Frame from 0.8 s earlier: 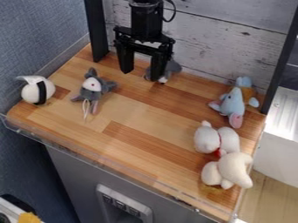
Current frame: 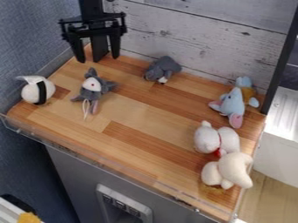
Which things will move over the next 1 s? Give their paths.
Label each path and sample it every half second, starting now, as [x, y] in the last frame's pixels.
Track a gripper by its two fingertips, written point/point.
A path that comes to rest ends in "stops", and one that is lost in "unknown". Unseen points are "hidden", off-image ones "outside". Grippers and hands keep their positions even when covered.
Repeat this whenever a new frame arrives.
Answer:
black robot gripper: [82, 62]/[115, 58] [69, 64]/[100, 60] [75, 77]/[104, 75]

